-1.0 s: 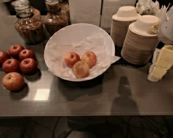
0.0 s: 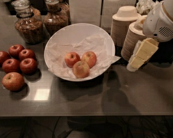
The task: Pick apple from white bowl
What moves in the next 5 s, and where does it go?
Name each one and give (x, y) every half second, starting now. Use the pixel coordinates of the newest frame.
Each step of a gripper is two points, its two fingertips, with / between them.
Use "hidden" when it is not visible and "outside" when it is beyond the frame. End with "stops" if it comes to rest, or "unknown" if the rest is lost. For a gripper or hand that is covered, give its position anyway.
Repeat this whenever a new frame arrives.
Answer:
robot gripper with yellow fingers: (131, 69)/(135, 26) (121, 62)/(129, 24) (116, 58)/(125, 22) (97, 56)/(108, 23) (81, 58)/(95, 25) (68, 60)/(83, 29) (58, 63)/(75, 34) (53, 66)/(70, 38) (54, 69)/(68, 42) (57, 66)/(70, 40) (59, 68)/(71, 43)

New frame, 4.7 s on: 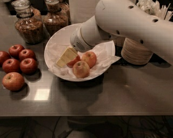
red apple: (72, 60) (72, 60) (72, 60) (72, 60) (72, 60) (72, 60) (72, 60) (72, 60) (73, 60) (72, 58) (73, 52)
robot gripper with yellow fingers: (58, 65)/(71, 40) (59, 69)/(71, 44) (61, 69)/(72, 45) (63, 68)/(73, 45) (65, 66)/(75, 45) (66, 70)/(75, 47) (66, 70)/(75, 49) (67, 68)/(74, 52) (68, 67)/(73, 52) (67, 65)/(73, 51) (69, 58)/(74, 44)

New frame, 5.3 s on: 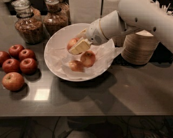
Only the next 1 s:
red apple: (75, 46) (82, 45) (83, 40)
robot gripper with yellow fingers: (71, 52)/(76, 37) (79, 52)/(84, 35) (80, 48)/(85, 30)

